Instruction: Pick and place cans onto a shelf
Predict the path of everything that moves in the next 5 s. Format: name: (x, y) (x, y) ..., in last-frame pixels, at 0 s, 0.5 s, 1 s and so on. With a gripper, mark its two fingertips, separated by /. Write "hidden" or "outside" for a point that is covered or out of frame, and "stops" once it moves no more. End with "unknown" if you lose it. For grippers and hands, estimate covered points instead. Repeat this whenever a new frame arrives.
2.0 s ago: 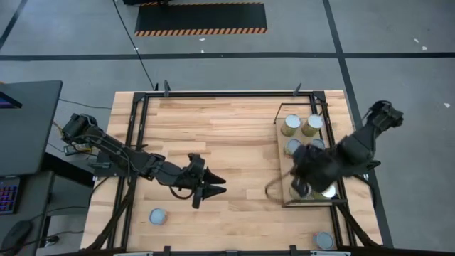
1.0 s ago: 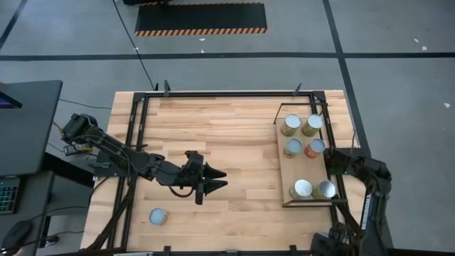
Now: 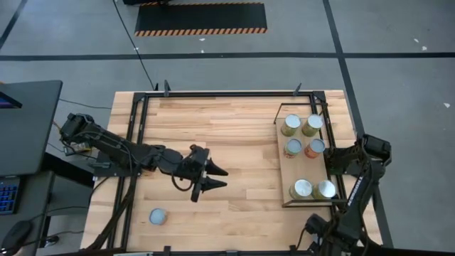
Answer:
small orange can with silver lid: hidden hidden hidden hidden hidden hidden (313, 156) (316, 161) (320, 166) stops
robot's left gripper: (228, 175)/(227, 184) (229, 171)/(228, 180) (229, 169)/(229, 178) (230, 168)/(229, 177) (229, 171)/(228, 179) (227, 177)/(226, 186) (225, 165)/(223, 174) (225, 162)/(224, 170) (225, 161)/(224, 169) (225, 163)/(224, 172) (225, 166)/(223, 175)
robot's right gripper: (322, 251)/(335, 236) (320, 250)/(332, 234) (319, 248)/(329, 234) outside/(306, 241) (277, 202)/(279, 184) (285, 169)/(286, 153) (304, 157)/(304, 143) (318, 170)/(317, 156) (320, 170)/(326, 159) (315, 171)/(327, 164) (312, 173)/(325, 168)

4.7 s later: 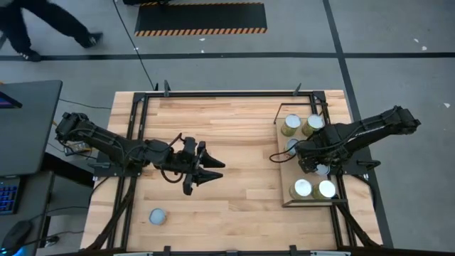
robot's right gripper: (314, 171)/(327, 165) (311, 171)/(324, 166) (311, 173)/(326, 167) (309, 170)/(324, 164) (311, 170)/(324, 166) (311, 172)/(324, 167) (312, 171)/(326, 165) (312, 170)/(327, 164) (309, 171)/(322, 167) (309, 173)/(319, 169) (307, 173)/(317, 170)

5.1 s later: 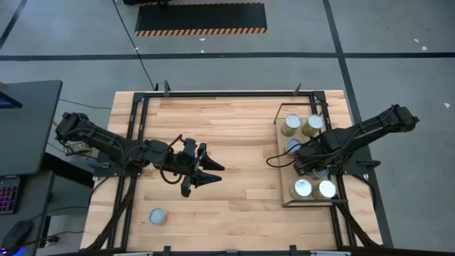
robot's left gripper: (225, 169)/(222, 178) (225, 169)/(222, 178) (225, 169)/(222, 178) (224, 170)/(222, 179) (225, 167)/(222, 176) (215, 161)/(214, 171) (175, 174)/(178, 184) (147, 194)/(156, 206) (131, 221)/(144, 231) (142, 217)/(155, 227) (150, 216)/(163, 225)
robot's right gripper: (307, 173)/(317, 170) (307, 172)/(318, 168) (307, 172)/(317, 169) (308, 174)/(318, 171) (309, 172)/(320, 169) (297, 157)/(307, 155) (282, 149)/(290, 145) (279, 148)/(286, 143) (272, 143)/(278, 137) stops

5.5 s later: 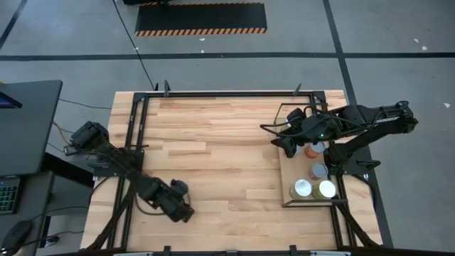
small orange can with silver lid: (179, 189) (220, 175) hidden hidden hidden hidden hidden (232, 191) hidden hidden hidden
robot's left gripper: (178, 206)/(187, 213) (225, 173)/(233, 183) (242, 174)/(248, 186) (241, 174)/(246, 186) (236, 180)/(231, 193) (231, 186)/(219, 191) (236, 187)/(222, 196) (214, 189)/(210, 207) (197, 196)/(198, 213) (187, 210)/(194, 226) (195, 207)/(205, 219)
robot's right gripper: (271, 142)/(277, 135) (277, 160)/(280, 151) (286, 172)/(288, 161) (283, 172)/(286, 161) (279, 178)/(282, 167) (277, 180)/(280, 169) (275, 181)/(278, 170) (269, 182)/(269, 168) (245, 205)/(239, 192) (239, 209)/(227, 196) (240, 199)/(226, 191)

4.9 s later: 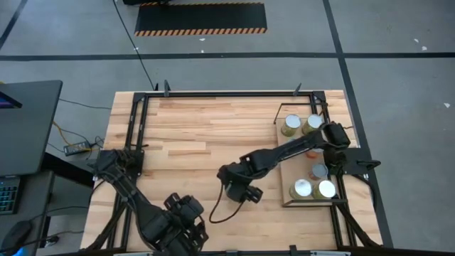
robot's left gripper: (193, 208)/(203, 221) (200, 202)/(212, 214) (202, 201)/(214, 212) (203, 198)/(214, 210) (204, 198)/(214, 210) (199, 203)/(210, 216) (176, 207)/(186, 222) (178, 198)/(187, 214) (182, 192)/(191, 207) (184, 189)/(193, 203) (186, 184)/(195, 200)
robot's right gripper: (239, 200)/(226, 190) (238, 195)/(223, 189) (238, 194)/(225, 186) (242, 189)/(231, 178) (244, 171)/(235, 159) (248, 176)/(241, 163) (253, 203)/(248, 190) (239, 208)/(225, 197) (247, 202)/(229, 194) (247, 201)/(233, 192) (244, 206)/(232, 197)

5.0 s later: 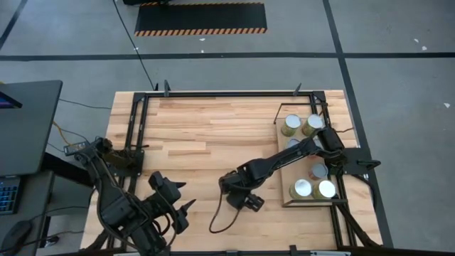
small orange can with silver lid: hidden (271, 174) (280, 172) (290, 170) (292, 170) stops
robot's left gripper: (186, 184)/(195, 200) (187, 179)/(194, 196) (192, 169)/(199, 186) stops
robot's right gripper: (244, 206)/(232, 197) (272, 186)/(268, 172) (285, 169)/(295, 161) (286, 174)/(294, 164) (289, 176)/(292, 164) (292, 177)/(295, 164) (293, 179)/(297, 165) (289, 177)/(293, 163) (294, 172)/(295, 172) stops

